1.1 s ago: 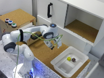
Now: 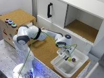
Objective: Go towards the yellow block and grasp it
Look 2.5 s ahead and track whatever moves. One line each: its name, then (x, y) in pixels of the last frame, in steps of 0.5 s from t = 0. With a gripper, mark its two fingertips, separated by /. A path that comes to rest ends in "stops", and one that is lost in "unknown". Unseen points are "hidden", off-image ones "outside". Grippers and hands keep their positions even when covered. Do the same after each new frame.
yellow block: (69, 59) (69, 59) (69, 59) (69, 59) (69, 58) (69, 57)
gripper: (69, 57)/(65, 53) (71, 58)/(66, 54) (72, 58)/(68, 55) (72, 59)/(68, 55) (71, 59)/(69, 57) (71, 54)/(69, 52)

